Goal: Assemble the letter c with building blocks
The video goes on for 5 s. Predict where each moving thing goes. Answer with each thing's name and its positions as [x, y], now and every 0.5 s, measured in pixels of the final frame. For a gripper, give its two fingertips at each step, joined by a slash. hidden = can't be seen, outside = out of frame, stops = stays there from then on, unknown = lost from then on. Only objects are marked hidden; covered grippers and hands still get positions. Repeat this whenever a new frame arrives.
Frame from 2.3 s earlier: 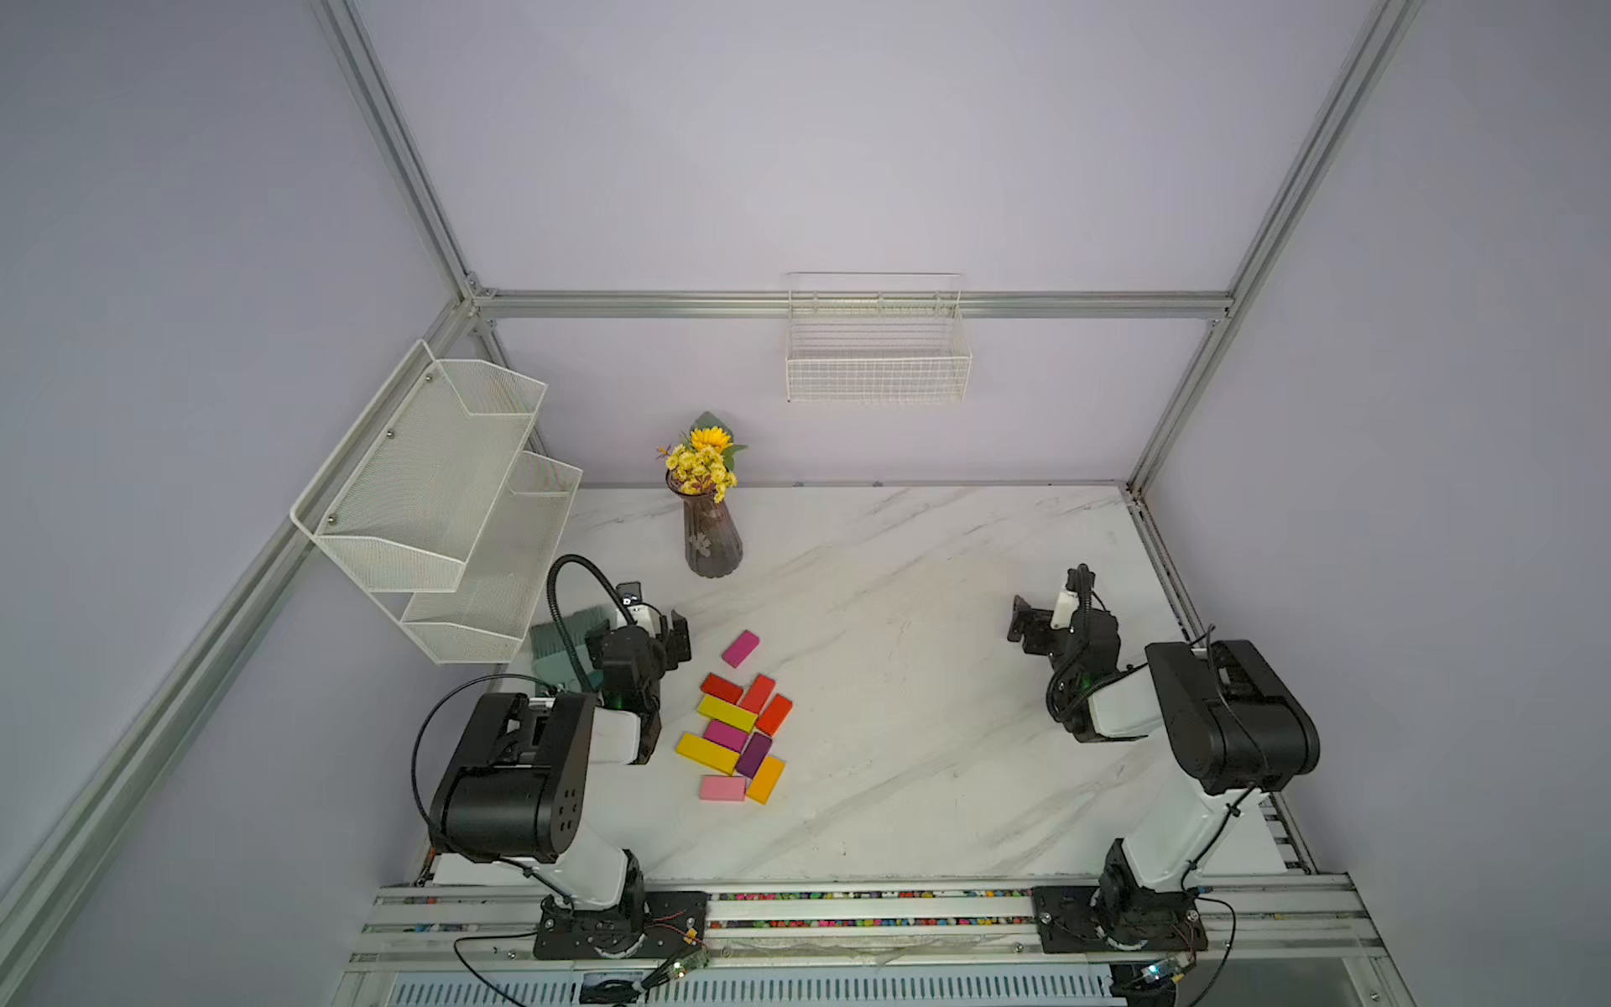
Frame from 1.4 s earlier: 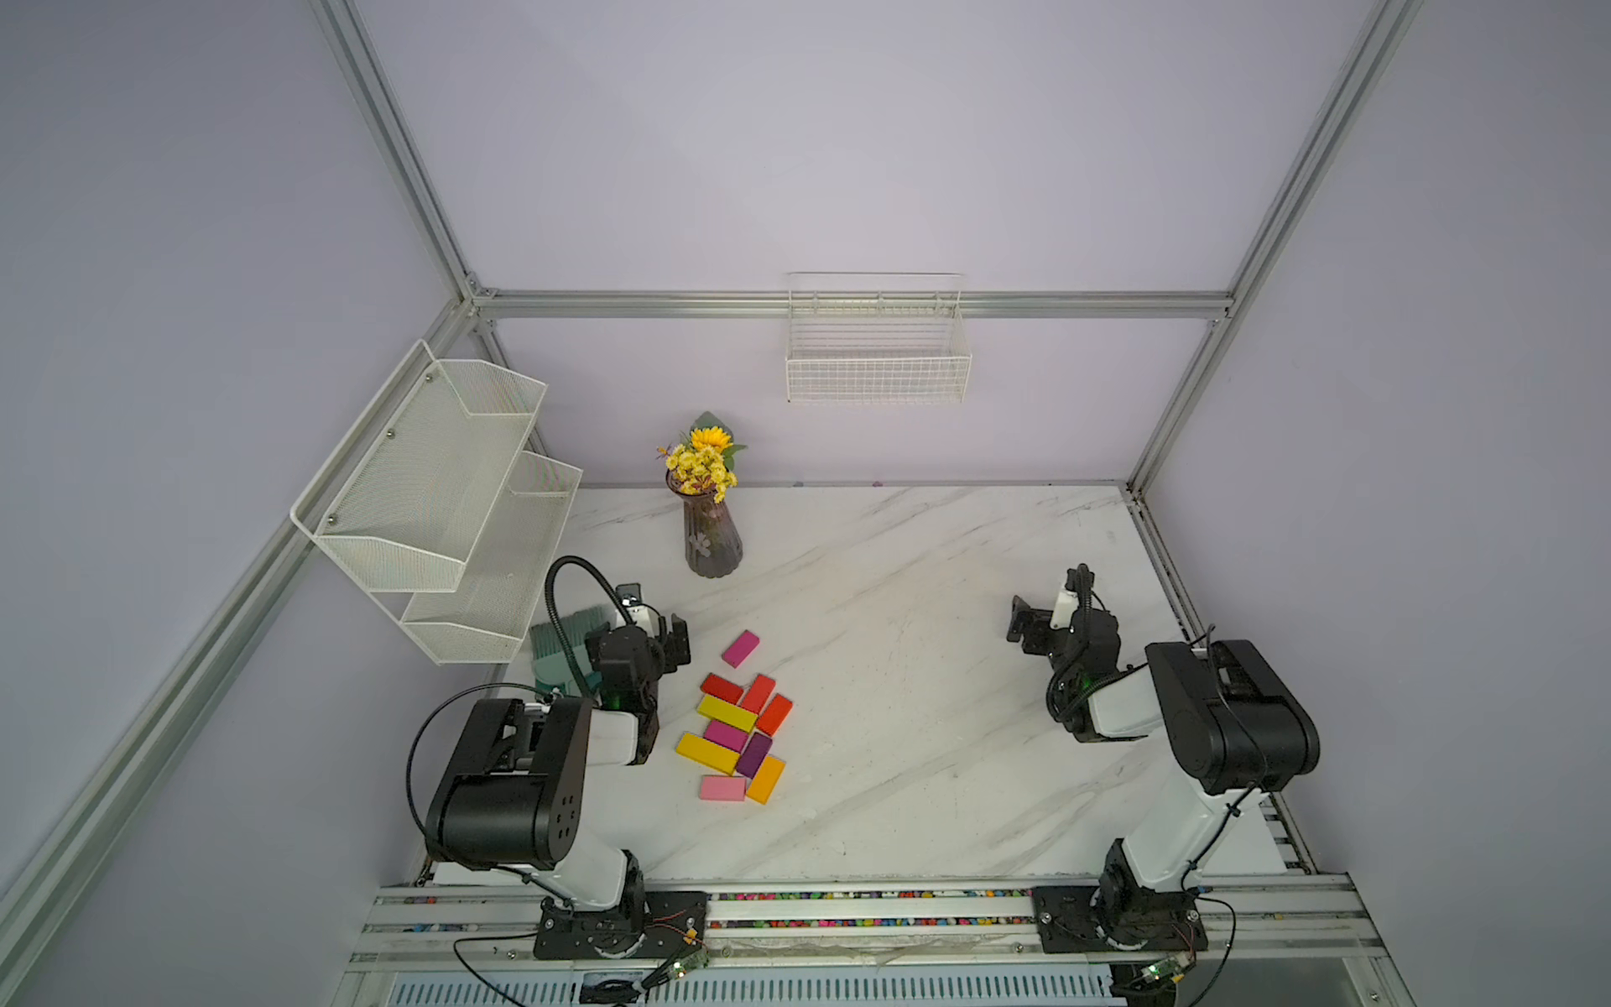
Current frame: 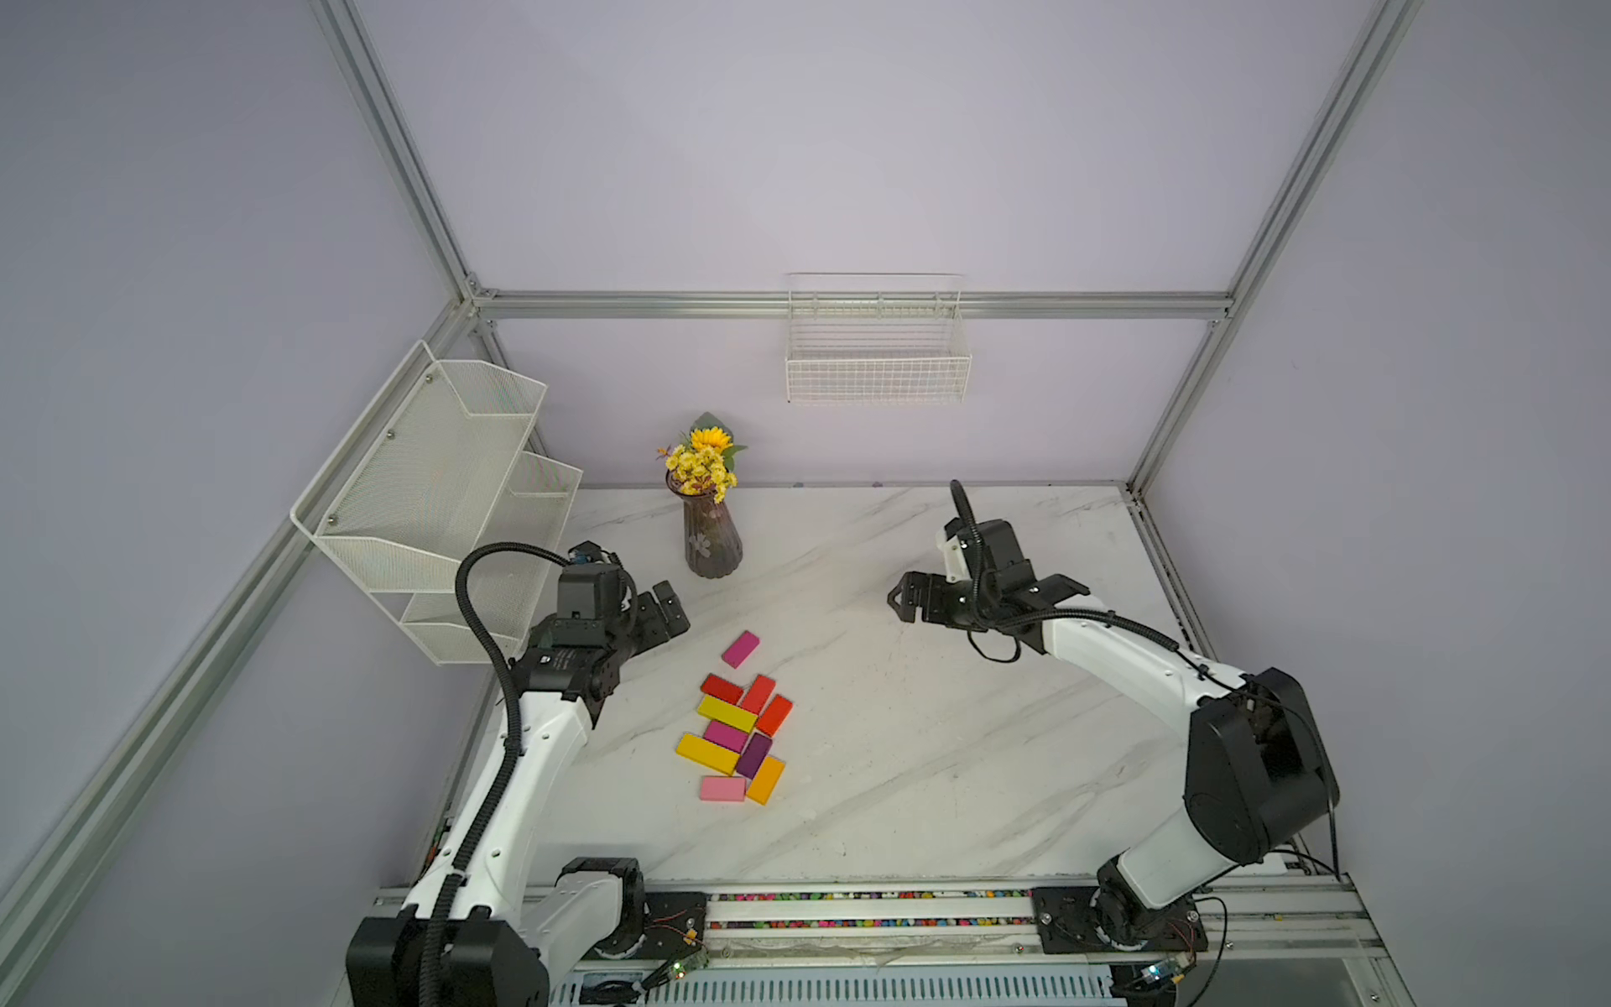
magenta block: [740, 647] [740, 647] [740, 647] [740, 647] [740, 647] [739, 647] [774, 627] [867, 637] [915, 652] stops
robot's left gripper: [616, 626]/[676, 599] [698, 627]/[754, 606] [717, 633]/[771, 614] [723, 643]/[772, 641] [718, 659]/[760, 663] [727, 646]/[758, 650] [747, 643]/[762, 644] [891, 627]/[904, 633] [911, 646]/[936, 660] [876, 630]/[929, 655] [762, 605]/[823, 604]
robot's right gripper: [892, 596]/[941, 605] [881, 601]/[939, 604] [868, 615]/[923, 620] [868, 615]/[922, 625] [887, 615]/[939, 630] [895, 608]/[947, 626] [930, 598]/[981, 621] [999, 613]/[1047, 649] [1007, 631]/[1056, 670] [992, 625]/[1038, 656] [912, 636]/[959, 650]

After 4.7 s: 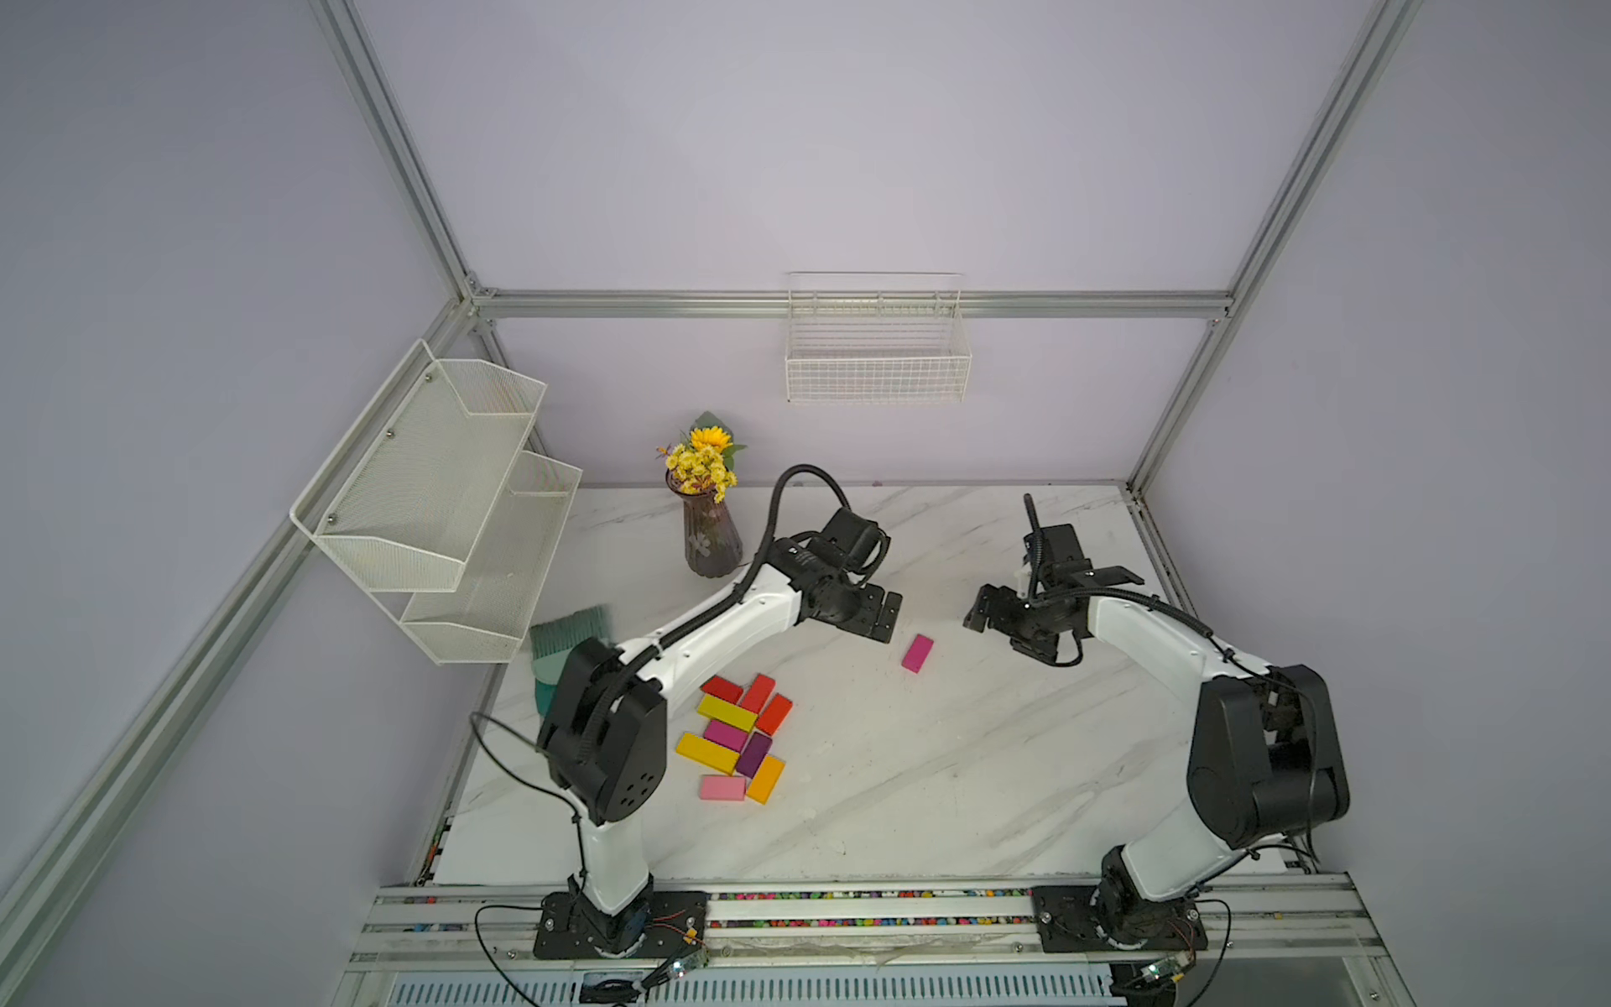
magenta block: [916, 652] [916, 652] [916, 652] [899, 642] [899, 642] [899, 642] [899, 642] [914, 642] [960, 647] [972, 657] [972, 657]
robot's left gripper: [834, 605]/[892, 622] [738, 612]/[800, 606] [714, 610]/[775, 595] [710, 623]/[770, 605] [713, 620]/[771, 600] [717, 618]/[774, 598] [717, 622]/[773, 599] [719, 628]/[774, 604] stops
robot's right gripper: [964, 623]/[1010, 646] [908, 642]/[955, 659] [877, 646]/[921, 665] [849, 626]/[893, 642] [868, 627]/[920, 625] [872, 643]/[920, 636] [879, 645]/[914, 638] [894, 641]/[930, 637] [945, 644]/[981, 645] [953, 655]/[990, 655] [949, 658]/[995, 658]

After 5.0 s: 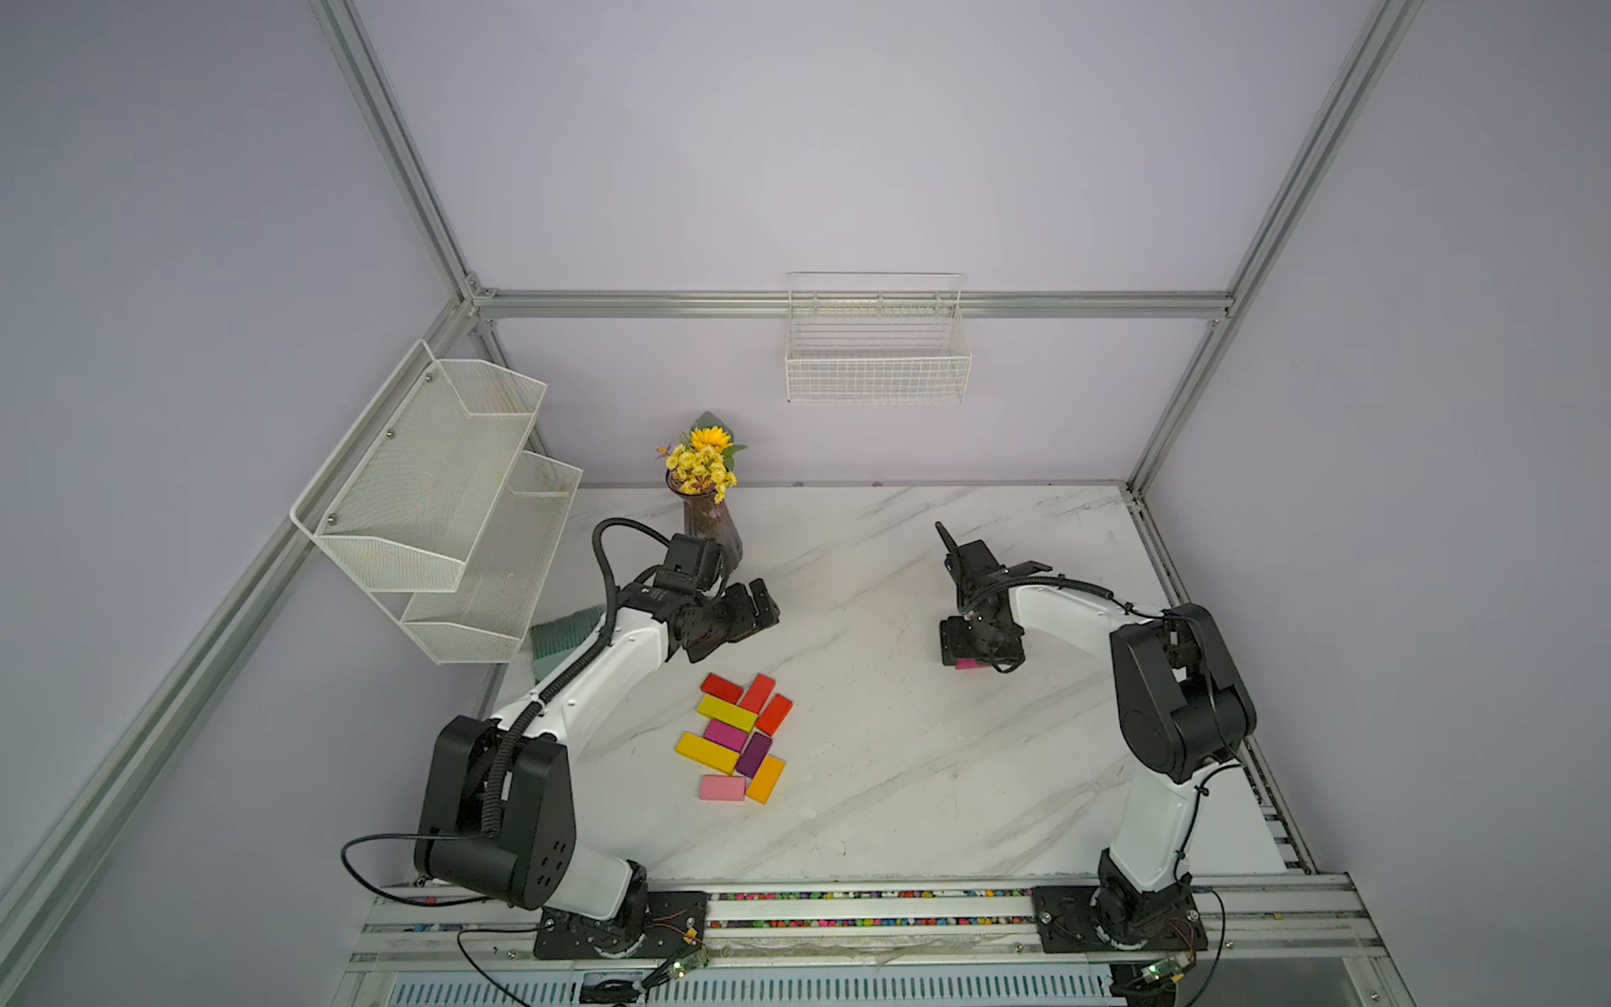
robot's left gripper: [725, 636]/[777, 610] [708, 631]/[758, 597] [676, 667]/[721, 623] [646, 695]/[679, 639] [640, 709]/[668, 650] [638, 712]/[664, 652] [639, 712]/[665, 652] [650, 711]/[673, 652] [683, 683]/[712, 629] [733, 645]/[768, 599] [771, 642]/[809, 601]
robot's right gripper: [950, 658]/[995, 658] [911, 631]/[958, 631] [821, 705]/[866, 686] [783, 780]/[824, 744] [758, 805]/[796, 762] [746, 800]/[781, 759] [752, 806]/[777, 770] [784, 781]/[813, 749] [853, 676]/[889, 666] [880, 666]/[917, 662] [892, 662]/[932, 660]

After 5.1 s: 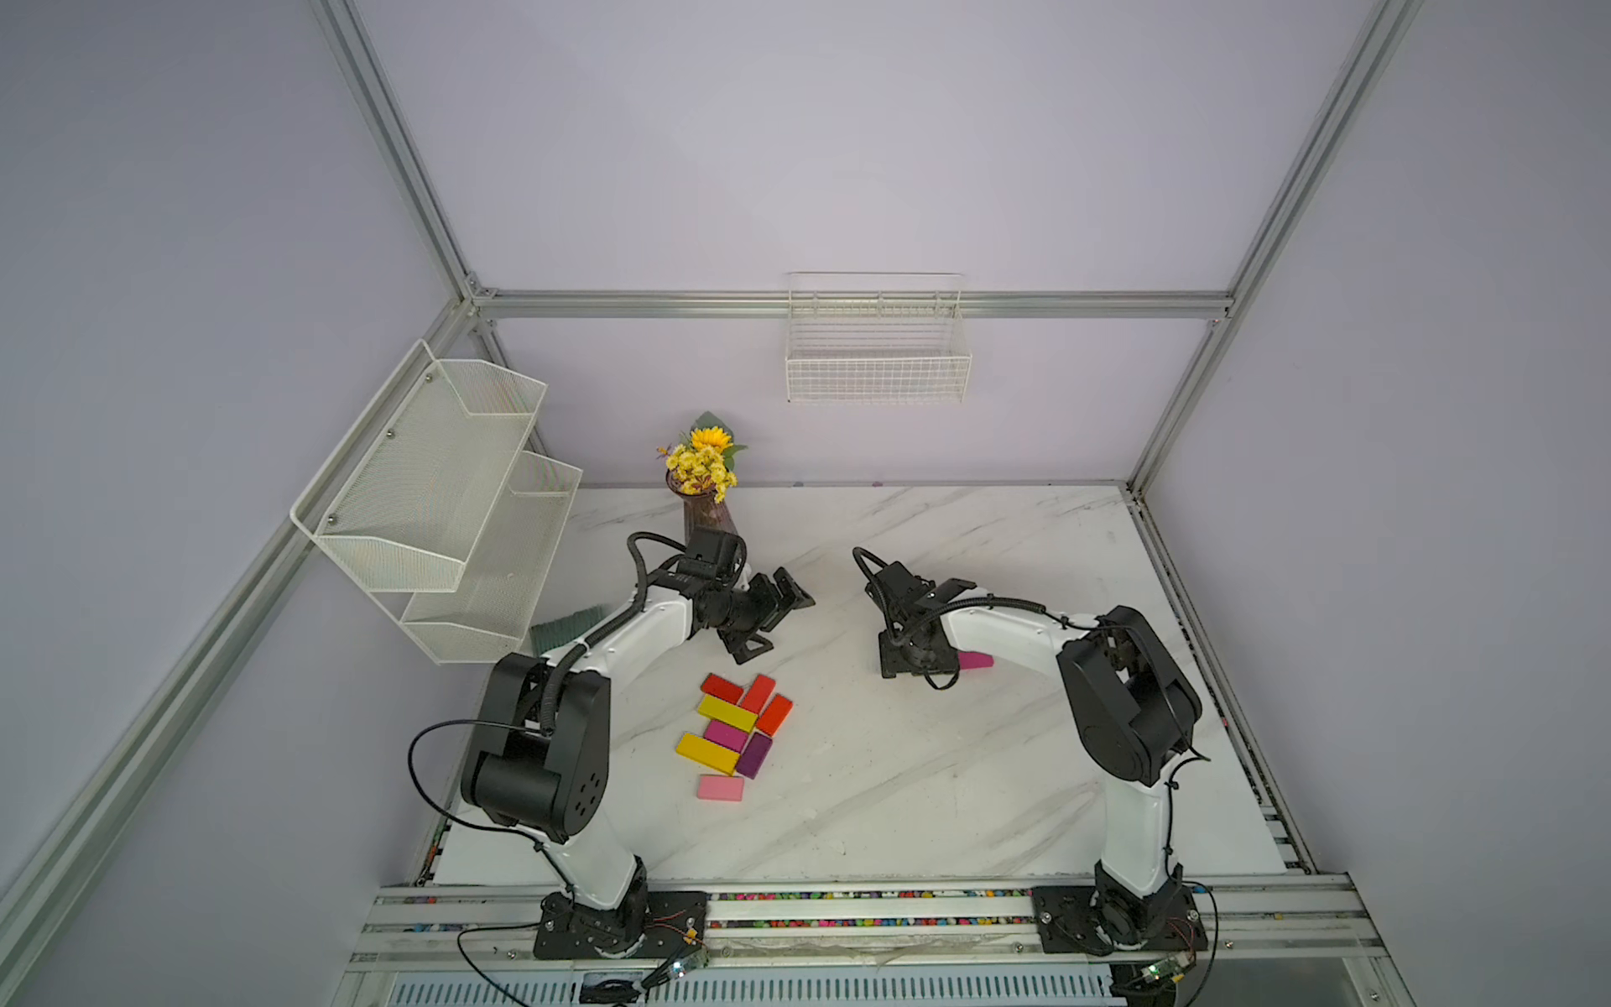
robot's left gripper: [774, 643]/[813, 601] [816, 650]/[858, 611] [861, 655]/[904, 618] [879, 646]/[920, 610] [894, 657]/[936, 621] [899, 658]/[940, 621] [906, 653]/[948, 617] [912, 655]/[953, 619] stops
robot's right gripper: [893, 664]/[935, 662] [917, 634]/[967, 640] [977, 626]/[1022, 652] [982, 637]/[1023, 668] [981, 634]/[1020, 667] stops

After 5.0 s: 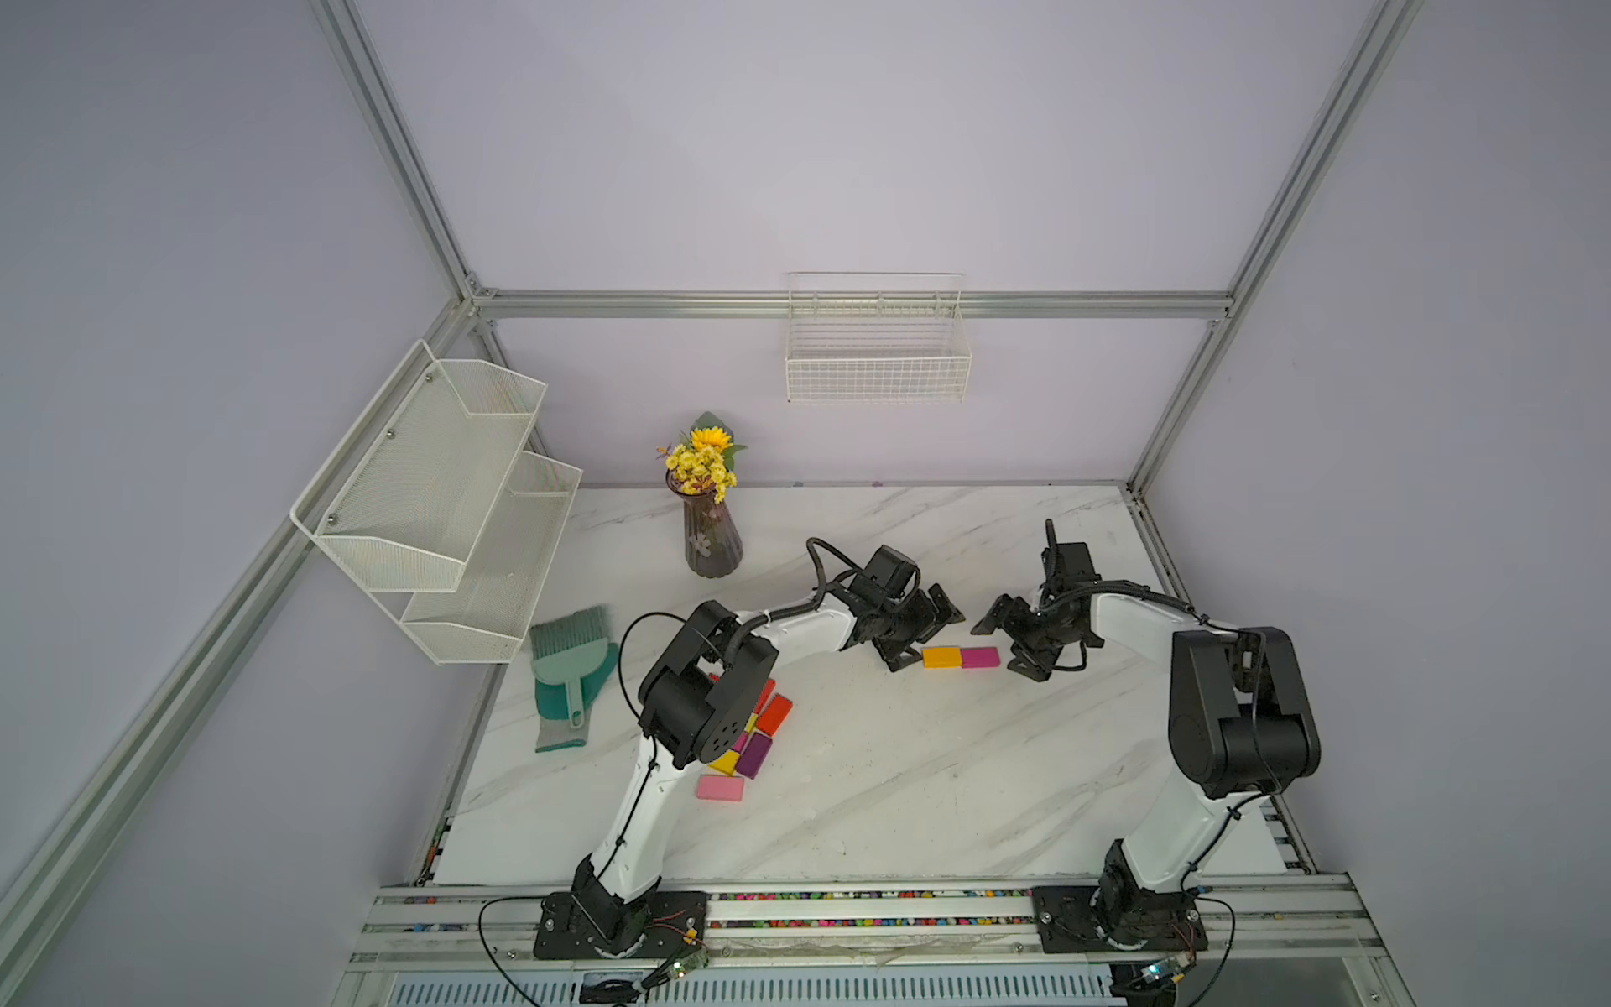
robot's left gripper: [924, 654]/[965, 618] [926, 653]/[967, 616] [921, 649]/[963, 614] [823, 621]/[875, 586] [706, 746]/[748, 689] [677, 778]/[699, 724] [675, 760]/[694, 714] [694, 748]/[712, 712] [677, 762]/[695, 719] stops
robot's right gripper: [973, 631]/[1008, 665] [974, 630]/[1008, 665] [978, 622]/[1010, 657] [928, 614]/[962, 643] [877, 664]/[919, 681] [878, 673]/[921, 688] [880, 676]/[924, 689] [879, 674]/[924, 687] [878, 676]/[924, 688] [875, 676]/[919, 688] [867, 673]/[909, 685]

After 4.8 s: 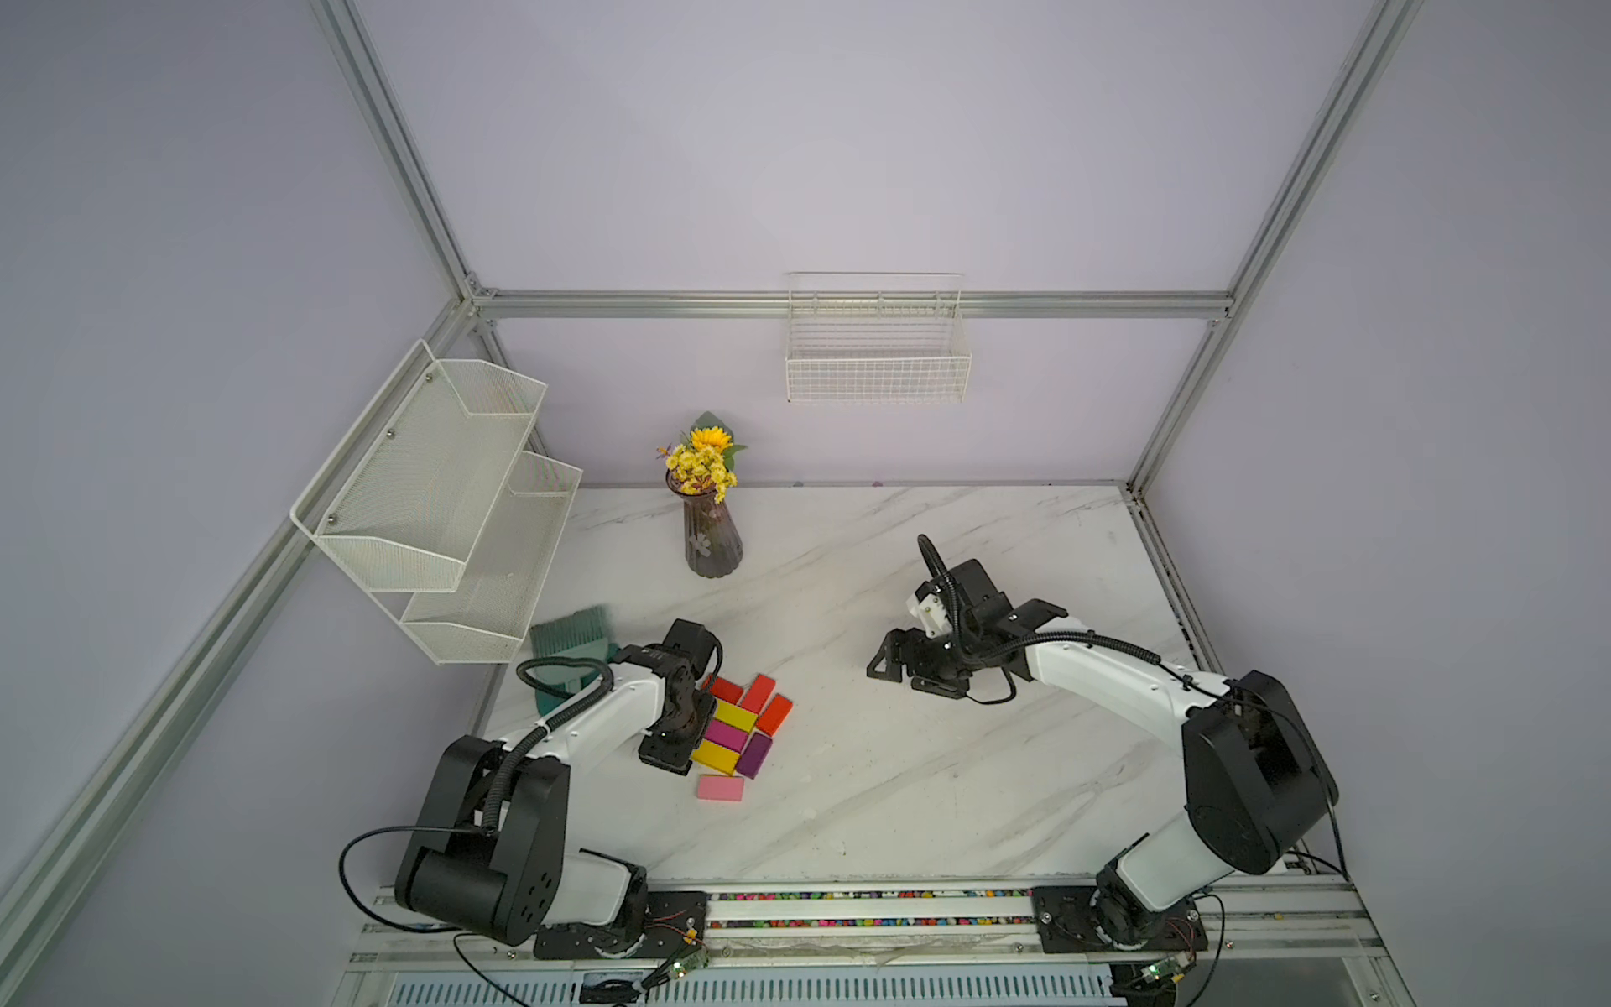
long yellow block: [707, 753] [707, 753] [707, 753] [709, 751] [714, 696] [820, 654] [904, 671] [927, 686] [936, 697] stops
robot's left gripper: [679, 766]/[696, 727] [685, 762]/[700, 730] [687, 761]/[699, 735] [689, 758]/[697, 740] [687, 702]/[698, 685] [803, 632]/[818, 622] [899, 655]/[915, 651] [925, 678]/[942, 674] [920, 683]/[957, 675] [840, 661]/[899, 640] [789, 672]/[846, 644]
robot's right gripper: [868, 673]/[909, 686] [866, 671]/[908, 683] [866, 671]/[908, 683] [866, 669]/[908, 681] [863, 655]/[903, 668] [936, 618]/[973, 648] [989, 641]/[1026, 677] [992, 655]/[1029, 691] [993, 659]/[1031, 695] [981, 679]/[1022, 710] [924, 691]/[971, 706]

